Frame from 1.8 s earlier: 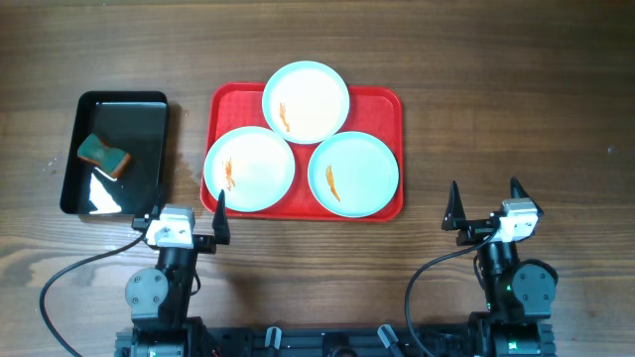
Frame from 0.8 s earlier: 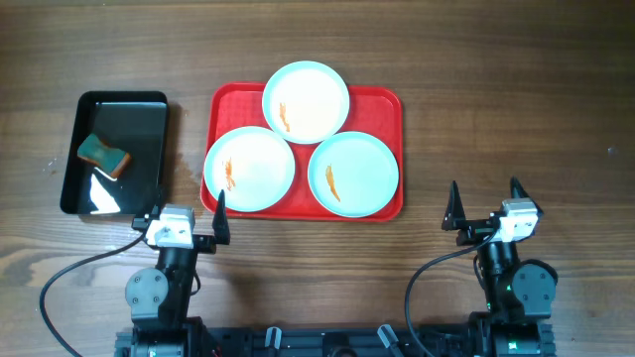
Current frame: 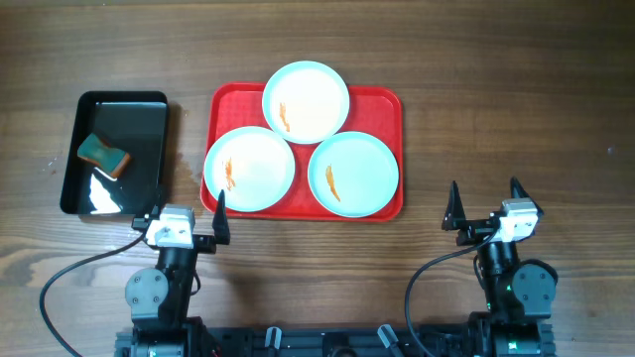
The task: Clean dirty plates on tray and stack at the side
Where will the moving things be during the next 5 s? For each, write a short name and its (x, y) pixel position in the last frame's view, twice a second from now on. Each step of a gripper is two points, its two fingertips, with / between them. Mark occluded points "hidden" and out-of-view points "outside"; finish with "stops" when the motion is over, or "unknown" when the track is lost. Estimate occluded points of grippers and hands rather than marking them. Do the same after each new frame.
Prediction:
robot's left gripper: (163, 189)/(218, 194) (163, 189)/(218, 194) (163, 189)/(218, 194) (163, 189)/(218, 194) (163, 189)/(218, 194) (163, 189)/(219, 194) (258, 218)/(276, 260) (156, 154)/(192, 126) (70, 152)/(102, 111) (95, 160)/(111, 137) (108, 157)/(109, 157)

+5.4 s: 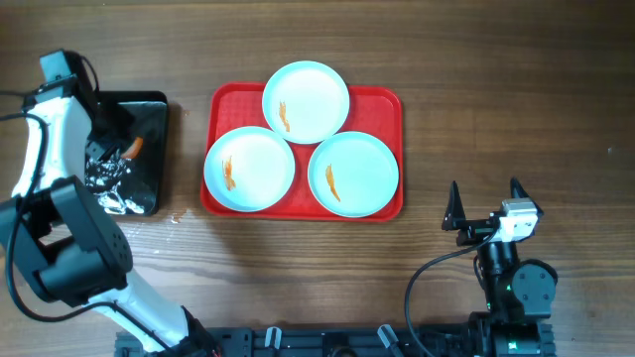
green and orange sponge: (121, 145) (128, 155) (132, 159) (129, 161) (130, 159) (131, 159) (131, 157) (132, 156) (128, 154) (120, 146) (108, 131)
robot's left gripper: (125, 136)/(125, 136) (115, 151)/(136, 143) (132, 162)/(157, 150) (142, 163)/(143, 162) (115, 169)/(156, 149) (110, 141)/(143, 122) (128, 137)/(131, 135) (109, 159)/(149, 136) (118, 152)/(148, 135) (133, 152)/(139, 148) (98, 120)/(98, 119)

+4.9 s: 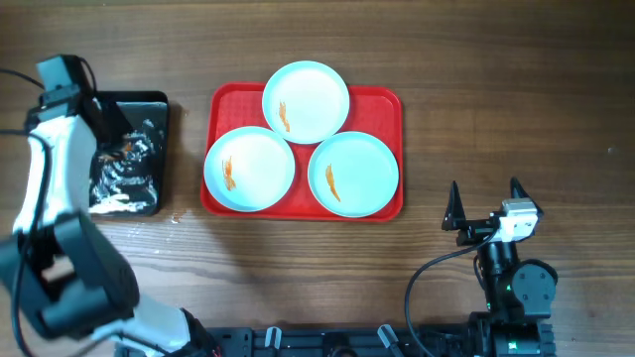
green and orange sponge: (114, 139) (108, 116) (94, 92) (72, 81) (62, 85) (80, 99) (99, 112) (112, 124) (108, 131) (111, 136) (110, 143)
robot's left gripper: (109, 132)/(109, 132) (101, 108)/(102, 108) (80, 80)/(80, 80) (70, 74)/(70, 74) (62, 82)/(62, 81) (85, 97)/(85, 97) (106, 97)/(106, 97) (106, 109)/(106, 109) (87, 99)/(87, 99) (79, 85)/(79, 85) (77, 90)/(77, 90)

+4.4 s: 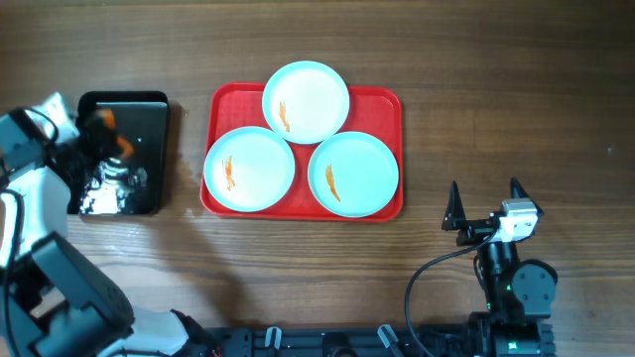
green and orange sponge: (111, 135) (110, 141) (109, 148) (96, 136) (67, 97) (80, 96) (121, 110) (209, 146) (220, 160) stops
robot's left gripper: (111, 128)/(111, 128) (109, 123)/(109, 123) (92, 113)/(92, 113) (85, 108)/(86, 108) (85, 102)/(85, 102) (76, 84)/(76, 84) (96, 83)/(96, 83) (210, 143)/(210, 143) (225, 158)/(226, 158) stops
robot's right gripper: (455, 183)/(511, 179) (455, 183)/(511, 179) (455, 183)/(511, 179) (455, 183)/(511, 179) (455, 183)/(511, 179) (455, 183)/(511, 179) (455, 183)/(511, 179) (434, 210)/(442, 186) (317, 126)/(364, 124) (282, 142)/(310, 141) (290, 161)/(306, 160)

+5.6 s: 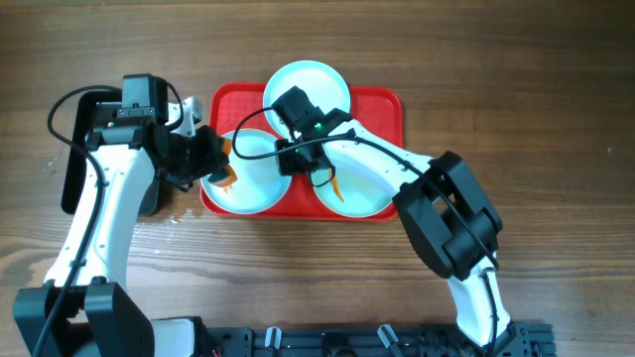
green and orange sponge: (221, 163) (228, 167) (256, 172) (254, 173) (262, 166) (270, 168) (265, 170) (267, 170) (266, 172) (255, 171) (245, 170)
light blue plate: (246, 172) (254, 171) stops
robot's left gripper: (226, 160)/(226, 160) (231, 166)/(231, 166) (260, 169)/(261, 169) (238, 170)/(238, 170) (270, 164)/(270, 164) (267, 166)/(278, 163) (259, 169)/(272, 166) (263, 163)/(273, 161) (267, 166)/(267, 166) (216, 176)/(216, 176) (272, 157)/(272, 157)
robot's right gripper: (288, 166)/(289, 166) (297, 167)/(297, 167) (300, 167)/(301, 167) stops

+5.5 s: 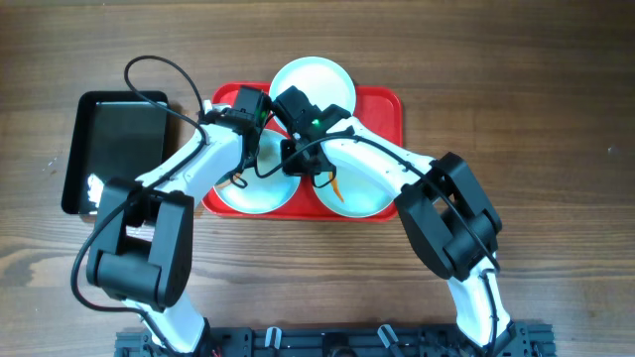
green and orange sponge: (234, 169) (257, 170) (267, 165) (260, 153) (208, 149) (156, 146) (141, 153) (143, 156) (156, 151) (169, 145) (177, 142)
light blue plate: (256, 172) (260, 169) (261, 169) (260, 169) (258, 170) (257, 170) (255, 153) (254, 139) (254, 137) stops
robot's left gripper: (217, 159)/(217, 159) (271, 164)/(271, 164) (225, 174)/(225, 174) (270, 155)/(270, 155) (217, 175)/(217, 175) (150, 124)/(150, 124) (120, 150)/(120, 150) (134, 145)/(134, 145) (166, 136)/(166, 136) (166, 137)/(166, 137) (172, 133)/(172, 133)
robot's right gripper: (300, 168)/(300, 168) (303, 167)/(303, 167) (304, 167)/(304, 167) (303, 167)/(303, 167) (301, 169)/(301, 169) (301, 169)/(301, 169) (302, 165)/(302, 165) (319, 99)/(319, 98) (319, 86)/(320, 86) (285, 94)/(285, 93) (381, 75)/(381, 75)

